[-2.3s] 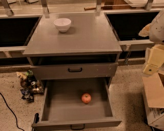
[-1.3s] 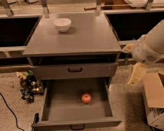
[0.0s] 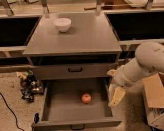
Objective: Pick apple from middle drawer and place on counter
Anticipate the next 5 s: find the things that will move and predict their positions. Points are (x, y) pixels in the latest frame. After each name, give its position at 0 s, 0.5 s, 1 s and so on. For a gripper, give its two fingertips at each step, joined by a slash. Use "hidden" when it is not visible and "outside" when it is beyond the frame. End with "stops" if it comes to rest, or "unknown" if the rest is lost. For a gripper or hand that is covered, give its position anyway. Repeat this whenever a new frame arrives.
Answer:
robot gripper with yellow fingers: (111, 106)/(108, 73) (105, 110)/(103, 81) (101, 111)/(102, 85) (98, 110)/(100, 87) (94, 110)/(97, 88) (90, 111)/(94, 89) (87, 111)/(91, 90) (84, 109)/(88, 89) (82, 107)/(85, 92) (81, 105)/(83, 96) (82, 106)/(83, 96)

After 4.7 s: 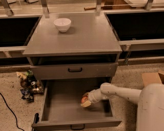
red apple: (86, 100) (88, 99) (92, 93) (93, 94) (93, 90) (94, 83) (95, 74) (96, 70) (101, 58) (101, 51) (101, 44)
robot gripper with yellow fingers: (81, 105)/(83, 96) (83, 104)/(84, 94) (88, 99)/(88, 88) (89, 99)/(88, 89) (89, 96)/(88, 85) (89, 90)/(88, 78) (90, 82)/(88, 69) (91, 78)/(89, 65) (95, 65)/(94, 52) (95, 59)/(94, 45) (95, 52)/(94, 38)

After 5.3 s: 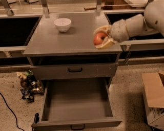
red apple: (101, 39) (103, 34) (102, 30) (101, 26) (103, 26) (103, 26) (101, 26) (100, 27) (99, 29) (99, 33) (98, 36)
robot gripper with yellow fingers: (95, 47)/(94, 34) (97, 42)/(97, 28) (95, 38)/(96, 24) (94, 31)/(97, 19) (95, 27)/(100, 19) (94, 27)/(100, 19) (93, 27)/(98, 20) (92, 27)/(97, 21) (91, 29)/(97, 23) (91, 32)/(96, 27) (90, 35)/(96, 30)

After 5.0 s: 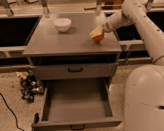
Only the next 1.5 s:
robot gripper with yellow fingers: (90, 35)/(96, 30) (90, 36)/(95, 31) (89, 37)/(95, 30) (88, 38)/(95, 30)

